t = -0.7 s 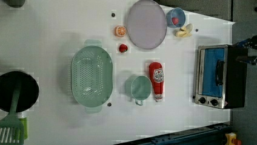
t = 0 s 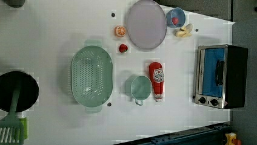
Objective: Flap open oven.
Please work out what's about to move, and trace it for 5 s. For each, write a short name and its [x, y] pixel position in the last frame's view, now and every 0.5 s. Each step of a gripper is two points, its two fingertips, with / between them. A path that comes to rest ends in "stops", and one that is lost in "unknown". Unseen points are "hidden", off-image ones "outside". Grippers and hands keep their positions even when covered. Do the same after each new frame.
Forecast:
blue oven door with black handle: [214, 72] [214, 72] [214, 72] [214, 72] [214, 72] [214, 72] [213, 72] [211, 72] [203, 72] [193, 71] [192, 71]
robot gripper: outside outside [237, 87]/[235, 85] [233, 78]/[232, 76] [227, 77]/[226, 76] [221, 78]/[221, 76] [219, 78]/[218, 77] [213, 75]/[212, 74] [197, 73]/[196, 73] [180, 75]/[179, 75] [179, 68]/[178, 71]

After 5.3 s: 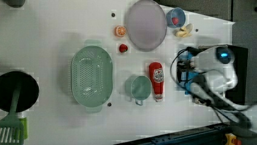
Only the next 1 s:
robot gripper: [179, 63]/[179, 68] [231, 59]/[232, 63] outside

